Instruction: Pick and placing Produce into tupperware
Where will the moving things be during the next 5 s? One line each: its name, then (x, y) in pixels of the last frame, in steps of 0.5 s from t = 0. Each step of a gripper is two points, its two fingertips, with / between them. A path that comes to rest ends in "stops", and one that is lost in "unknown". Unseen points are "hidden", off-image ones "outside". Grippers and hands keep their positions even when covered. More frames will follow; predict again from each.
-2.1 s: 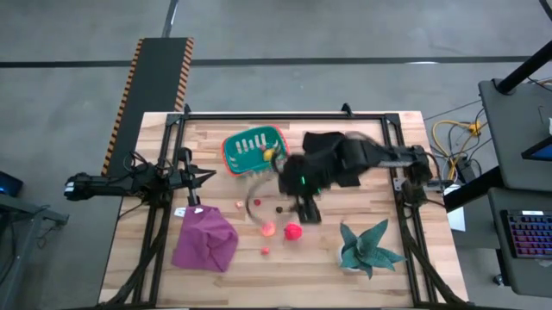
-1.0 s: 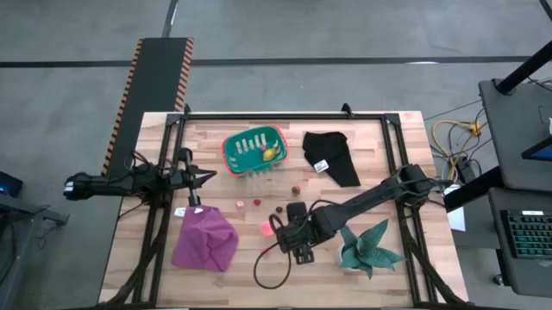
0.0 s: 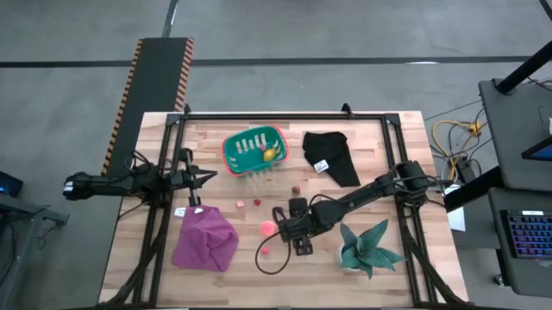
large red fruit: hidden hidden hidden hidden hidden (262, 171) (260, 155) (259, 139) (261, 141) (265, 144) (268, 145)
small pink berry: (262, 147) (262, 147) (262, 147) (262, 147) (262, 147) (262, 147) hidden hidden hidden hidden (256, 159)
robot's right gripper: (293, 238)/(290, 220) (292, 239)/(290, 221) (292, 237)/(290, 222) (292, 238)/(290, 223) (277, 225)/(276, 209) (259, 178)/(260, 162) (252, 147)/(257, 134) (253, 144)/(258, 132) (257, 144)/(261, 132) (260, 146)/(264, 131) (261, 147)/(265, 131)

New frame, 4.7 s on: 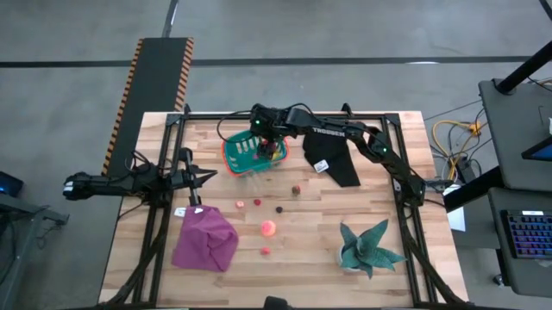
robot's right gripper: (260, 146)/(265, 130) (265, 150)/(268, 134) (285, 170)/(286, 151) (296, 184)/(297, 167) (297, 193)/(297, 178) (294, 201)/(293, 187) (294, 201)/(293, 189) stops

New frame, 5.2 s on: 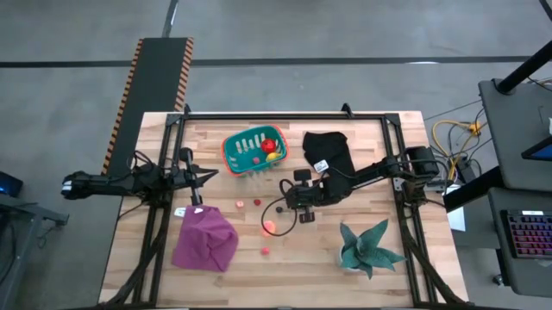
strawberry: hidden hidden hidden hidden hidden (271, 173) (271, 161) (270, 150) (260, 149) stops
robot's right gripper: (293, 197)/(293, 194) (293, 194)/(293, 194) (291, 191)/(291, 191) (280, 183)/(280, 183) (269, 175)/(269, 175) (269, 176)/(269, 176) (270, 167)/(270, 167) (268, 143)/(268, 143) (257, 131)/(257, 131) (257, 132)/(257, 132) (262, 134)/(262, 134)

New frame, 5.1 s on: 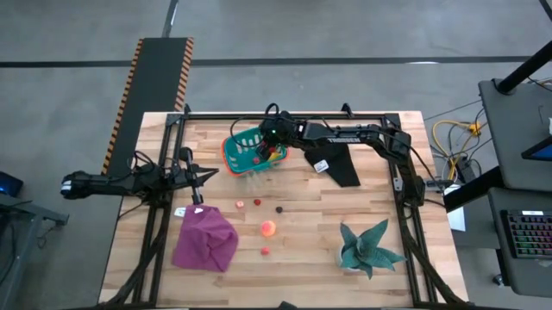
robot's right gripper: (262, 134)/(262, 134) (258, 139)/(262, 134) (259, 164)/(261, 149) (289, 199)/(288, 182) (287, 206)/(287, 191) (288, 215)/(288, 201) (284, 218)/(285, 205) (285, 219)/(286, 208) (285, 217)/(285, 211) (286, 211)/(286, 211) (286, 207)/(286, 207)

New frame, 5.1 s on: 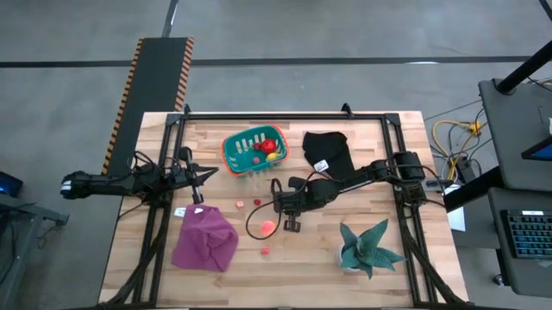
robot's right gripper: (285, 207)/(285, 207) (282, 195)/(282, 195) (272, 166)/(272, 166) (269, 141)/(269, 141) (265, 136)/(265, 136) (264, 136)/(264, 136) (266, 137)/(266, 137) (263, 138)/(267, 131) (259, 148)/(263, 134) (289, 210)/(287, 189) (297, 232)/(295, 213)

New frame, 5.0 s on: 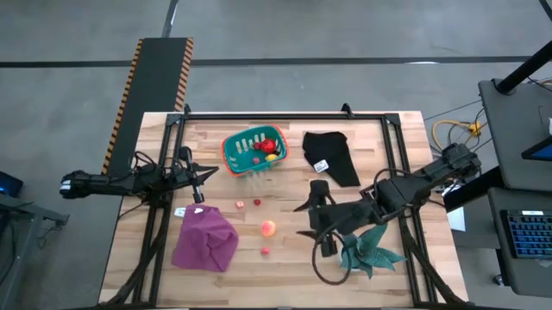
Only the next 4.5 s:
robot's left gripper: (219, 169)/(219, 169) (219, 169)/(219, 169) (219, 168)/(219, 168) (218, 166)/(218, 166) (218, 166)/(218, 166) (217, 165)/(218, 165) (216, 163)/(216, 163) (212, 154)/(216, 168) (206, 152)/(208, 172) (234, 156)/(238, 174)
robot's right gripper: (297, 232)/(295, 213) (311, 188)/(311, 187) (322, 148)/(322, 147) (339, 172)/(339, 172) (347, 185)/(347, 185) (352, 188)/(352, 188) stops

